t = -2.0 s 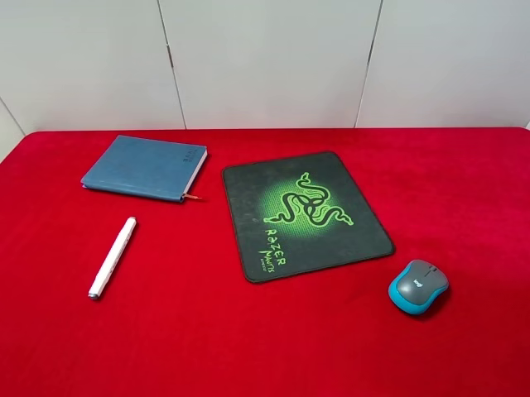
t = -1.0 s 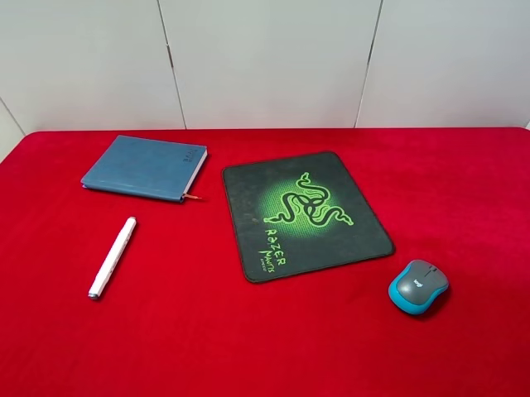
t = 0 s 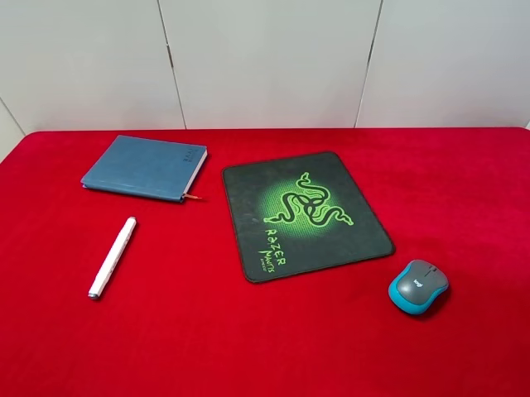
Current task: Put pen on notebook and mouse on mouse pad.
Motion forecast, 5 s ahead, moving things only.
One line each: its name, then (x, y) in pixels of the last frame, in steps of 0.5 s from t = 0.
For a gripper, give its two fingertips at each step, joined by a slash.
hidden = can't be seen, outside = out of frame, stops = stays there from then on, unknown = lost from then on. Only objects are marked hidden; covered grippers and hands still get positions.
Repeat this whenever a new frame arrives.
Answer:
white marker pen: (113, 257) (113, 257) (113, 257) (113, 257) (113, 257) (113, 257) (113, 257) (113, 257) (112, 257) (98, 253) (76, 219)
left gripper: outside (0, 222)/(36, 226) (4, 233)/(80, 237) (43, 248)/(113, 254) (64, 259)/(128, 266) (77, 258)/(134, 267) (88, 259)/(133, 267) (94, 261)/(125, 267) (102, 261)/(117, 265) (92, 258)/(103, 262) (69, 223)/(81, 227)

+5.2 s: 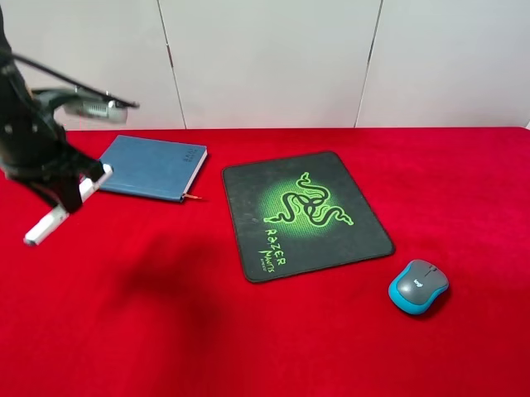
white marker pen: (69, 205) (98, 168) (129, 151) (144, 157) (149, 163) stops
left gripper: (60, 208)/(74, 212) (89, 170)/(102, 174) (123, 153)/(133, 157) (138, 159)/(148, 162) (136, 161)/(157, 167) (128, 158)/(169, 169) (114, 136)/(166, 150) (88, 88)/(149, 100) (46, 85)/(89, 95) (0, 112)/(9, 120) outside

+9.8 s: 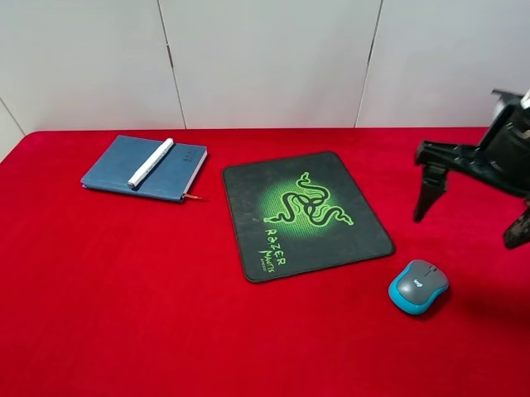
grey and teal computer mouse: (418, 287) (418, 287) (418, 287) (418, 287) (418, 287) (417, 286) (413, 283) (421, 272) (419, 256) (404, 230) (365, 204)
right gripper: (417, 221)/(507, 246) (389, 237)/(473, 263) (378, 252)/(456, 283) (374, 268)/(446, 300) (372, 273)/(442, 305) (380, 277)/(438, 303) (387, 280)/(432, 300) (394, 270)/(440, 290) (395, 258)/(442, 270) (384, 236)/(429, 239) (348, 213)/(387, 208)

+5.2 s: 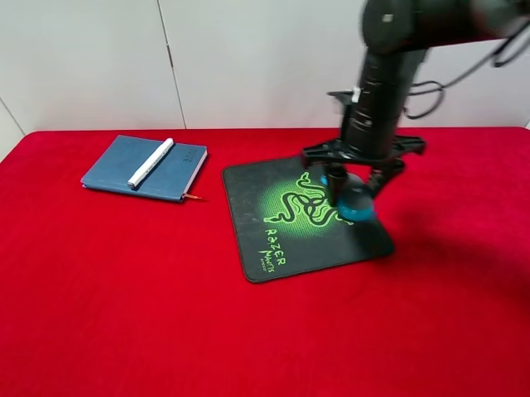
grey and teal computer mouse: (349, 197) (311, 191) (305, 199) (304, 204) (299, 208) stops
right gripper: (333, 206)/(370, 198) (294, 201)/(330, 193) (288, 208)/(323, 200) (286, 211)/(323, 202) (275, 198)/(328, 184) (278, 170)/(335, 157) (317, 150)/(382, 134) (387, 168)/(466, 146) (439, 195)/(528, 170) outside outside

